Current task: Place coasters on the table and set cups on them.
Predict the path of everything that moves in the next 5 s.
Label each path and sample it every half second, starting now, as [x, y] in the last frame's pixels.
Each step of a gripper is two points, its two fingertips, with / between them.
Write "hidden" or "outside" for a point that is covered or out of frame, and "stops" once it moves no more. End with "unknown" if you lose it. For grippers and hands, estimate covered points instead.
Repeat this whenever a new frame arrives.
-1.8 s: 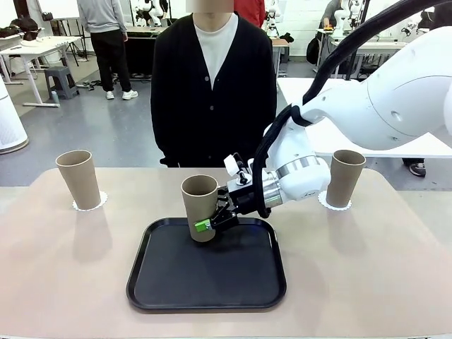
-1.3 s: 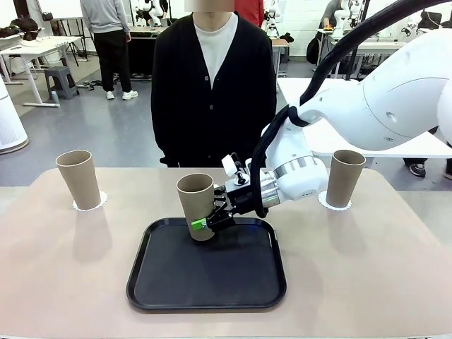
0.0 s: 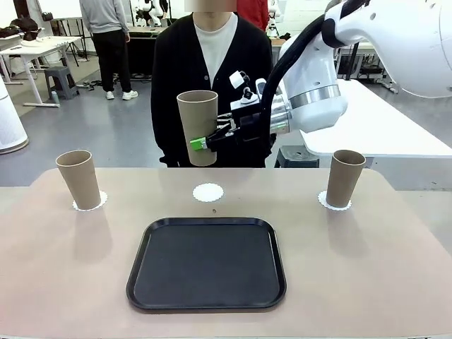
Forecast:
brown cup: [199, 127] [200, 127] [216, 132] [209, 147] [207, 154] [207, 158] [208, 162] [207, 164] [206, 166] stops
robot's right gripper: [194, 133]/[191, 145] [193, 134]/[191, 145] [210, 136]/[210, 147] [201, 152]/[201, 162] [199, 159]/[200, 170] [200, 160]/[201, 171] [201, 165]/[202, 177] [199, 169]/[200, 181] [199, 171]/[200, 182] [200, 172]/[202, 185] [202, 173]/[203, 186]

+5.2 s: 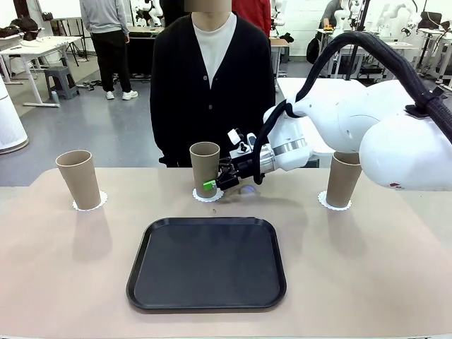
robot's right gripper: [203, 173]/[204, 186] [213, 170]/[214, 183] [232, 162]/[230, 175] [261, 152]/[248, 161] [317, 165]/[294, 174] [309, 121]/[273, 127] [308, 119]/[272, 125] [308, 119]/[272, 125] [331, 121]/[295, 114] [416, 148]/[410, 110] [424, 163]/[440, 128]

